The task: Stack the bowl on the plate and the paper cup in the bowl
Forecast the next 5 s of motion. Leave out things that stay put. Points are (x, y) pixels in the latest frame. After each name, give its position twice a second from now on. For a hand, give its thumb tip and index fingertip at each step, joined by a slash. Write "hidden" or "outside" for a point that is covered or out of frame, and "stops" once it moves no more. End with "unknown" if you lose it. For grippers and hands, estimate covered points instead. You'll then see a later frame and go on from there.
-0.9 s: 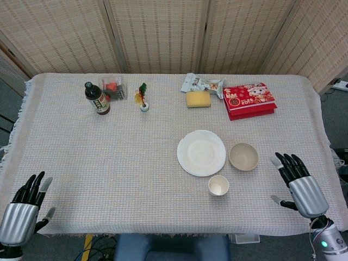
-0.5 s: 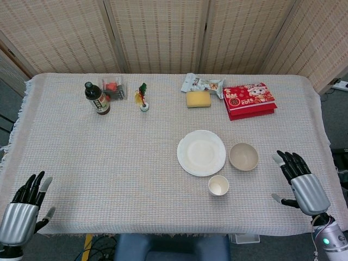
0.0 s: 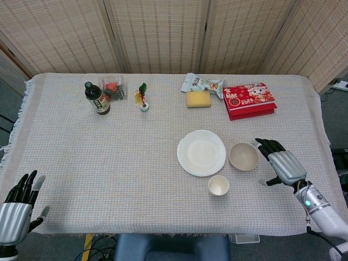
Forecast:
beige bowl: (244, 157) (244, 157) (244, 157) (244, 157) (243, 157) (238, 150) (219, 146) (206, 148) (202, 150) stops
left robot hand: (48, 207)/(44, 176) (49, 207)/(45, 176) (49, 207)/(45, 176) (48, 207)/(45, 176) (49, 206)/(45, 176) (48, 206)/(44, 175) (45, 205)/(39, 174) (40, 205)/(32, 174) (38, 206)/(29, 174) (42, 205)/(35, 174) (46, 205)/(42, 174)
right robot hand: (259, 181)/(252, 141) (253, 173)/(241, 136) (250, 174)/(239, 139) (246, 174)/(237, 141) (243, 173)/(236, 139) (236, 166)/(230, 131) (218, 162)/(211, 128) (205, 164)/(197, 130) (204, 166)/(195, 131) (215, 174)/(201, 138) (224, 192)/(204, 156)

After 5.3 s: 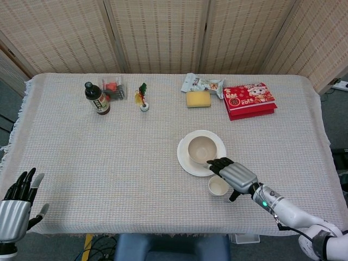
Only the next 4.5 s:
white paper cup: (219, 185) (219, 185) (218, 185) (216, 177) (210, 158) (207, 149) (205, 147) stops
left robot hand: (47, 204)/(43, 174) (46, 204)/(41, 174) (45, 205)/(39, 174) (45, 205)/(39, 174) (44, 204)/(38, 174) (42, 204)/(36, 174) (40, 204)/(33, 173) (39, 204)/(32, 173) (41, 204)/(35, 173) (47, 204)/(43, 174)
right robot hand: (227, 201)/(204, 166) (224, 201)/(206, 177) (223, 197)/(208, 175) (221, 188)/(209, 167) (214, 169)/(205, 146) (209, 160)/(202, 138) (207, 158)/(201, 137) (210, 160)/(201, 132) (226, 168)/(216, 129) (250, 182)/(243, 142)

